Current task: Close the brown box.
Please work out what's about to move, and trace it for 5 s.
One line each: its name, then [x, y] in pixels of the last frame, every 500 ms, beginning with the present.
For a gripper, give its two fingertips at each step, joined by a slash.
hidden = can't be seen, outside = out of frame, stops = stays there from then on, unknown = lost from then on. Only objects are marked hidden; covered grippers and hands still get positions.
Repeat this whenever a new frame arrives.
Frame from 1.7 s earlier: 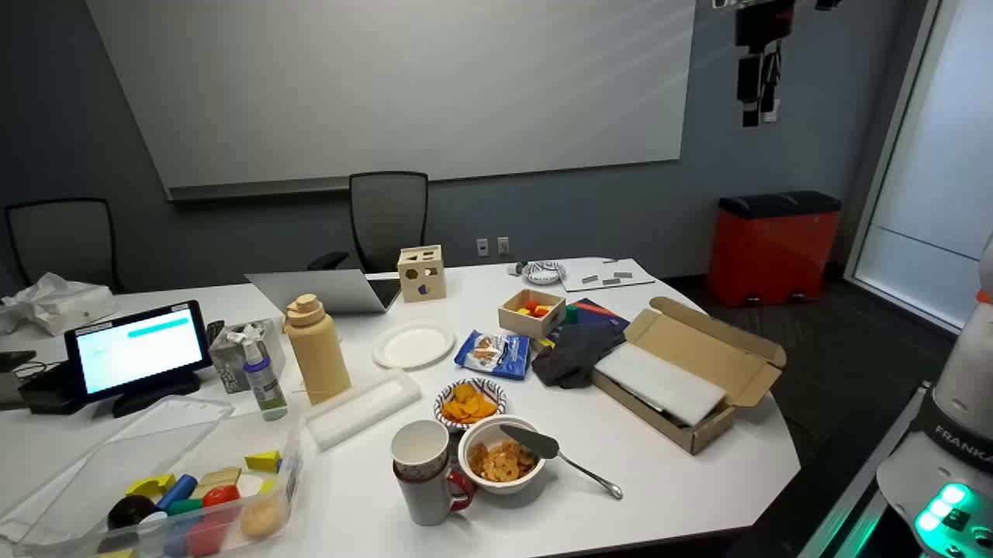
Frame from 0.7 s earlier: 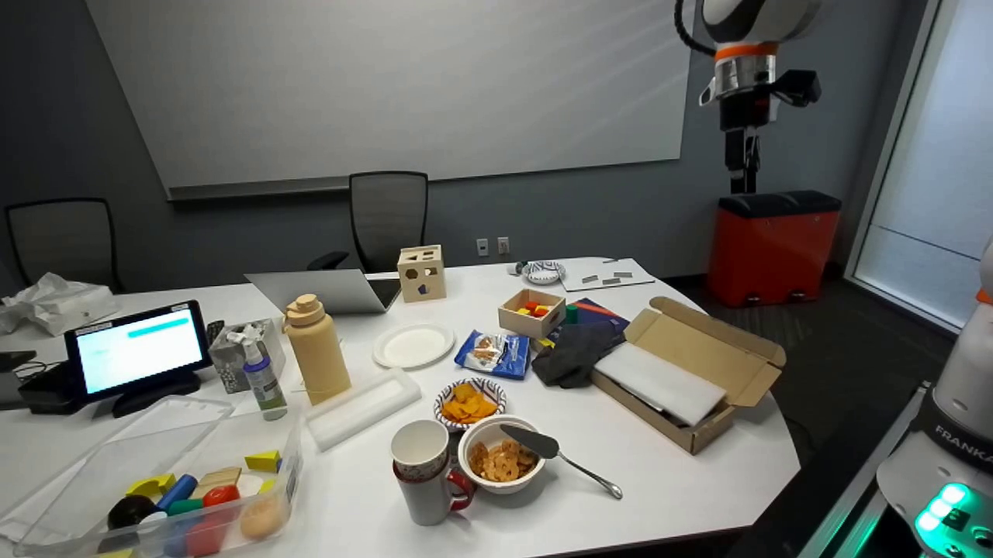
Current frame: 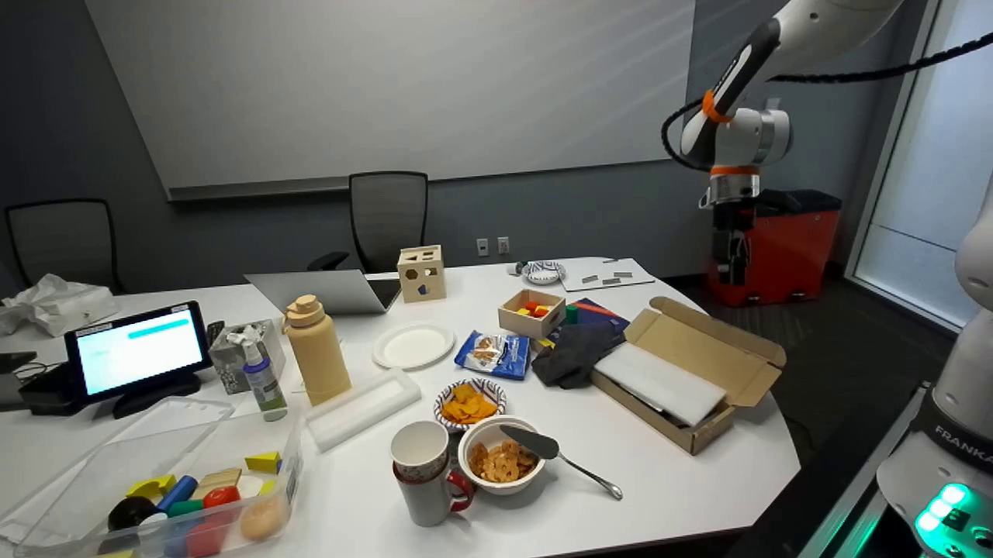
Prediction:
brown cardboard box: [687, 374] [687, 374] [687, 374] [687, 373] [687, 373] [695, 377] [704, 383] [712, 393] [716, 399] [702, 384] [687, 369]
gripper: [742, 286]/[728, 285] [721, 319]/[708, 322] [713, 335]/[702, 337] [705, 341]/[701, 342] [698, 338]/[697, 338] [701, 337]/[700, 338] [708, 338]/[707, 340] [720, 352]/[720, 354] [717, 352]/[716, 355] [693, 332]/[692, 335] [688, 325]/[685, 332]

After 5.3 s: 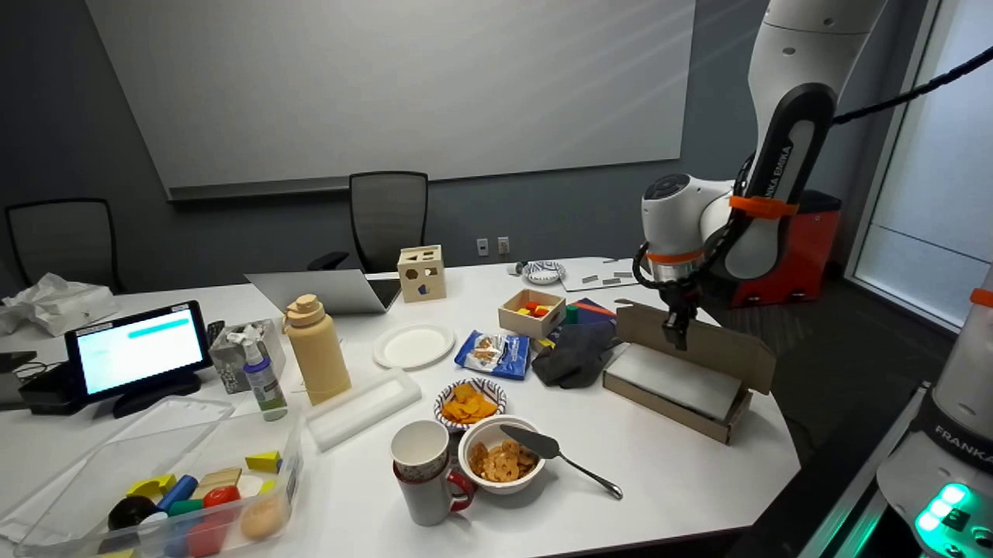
brown cardboard box: [687, 370] [684, 379] [680, 398] [690, 395] [700, 392] [705, 388] [708, 388] [703, 397] [698, 405] [689, 411] [678, 410]
gripper: [690, 330]/[682, 348] [690, 351]/[679, 379] [691, 388]/[689, 413] [703, 386]/[705, 410] [717, 390]/[718, 413] [722, 384]/[723, 409] [722, 385]/[722, 409] [722, 385]/[724, 409] [727, 397]/[736, 420] [692, 400]/[700, 420] [683, 380]/[686, 397]

